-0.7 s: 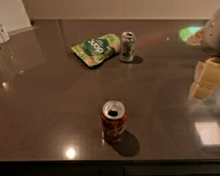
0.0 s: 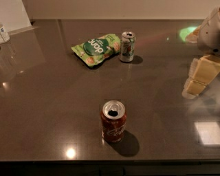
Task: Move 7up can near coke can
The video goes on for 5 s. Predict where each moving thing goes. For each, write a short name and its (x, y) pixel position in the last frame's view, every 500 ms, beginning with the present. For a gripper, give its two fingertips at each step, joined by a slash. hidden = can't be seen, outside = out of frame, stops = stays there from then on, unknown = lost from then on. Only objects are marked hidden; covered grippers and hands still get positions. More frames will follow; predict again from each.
robot gripper: (187, 96)/(187, 40) (173, 84)/(179, 34) (159, 72)/(172, 29) (148, 62)/(165, 26) (142, 56)/(160, 26) (136, 52)/(155, 27) (131, 51)/(149, 27) (126, 51)/(143, 29) (123, 51)/(139, 31) (124, 49)/(130, 38) (124, 47)/(129, 39)

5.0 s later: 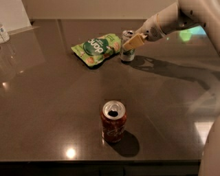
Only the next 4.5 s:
silver 7up can: (128, 46) (130, 51) (131, 56) (133, 62) (133, 68) (133, 71) (135, 78) (138, 88) (139, 97) (139, 102)
robot gripper: (124, 47)/(129, 39) (127, 53)/(130, 43) (129, 58)/(132, 47) (131, 65)/(133, 51) (132, 73)/(133, 56) (133, 76)/(133, 58) (136, 84)/(135, 64) (140, 94)/(137, 73) (142, 104)/(137, 81) (142, 110)/(136, 87)

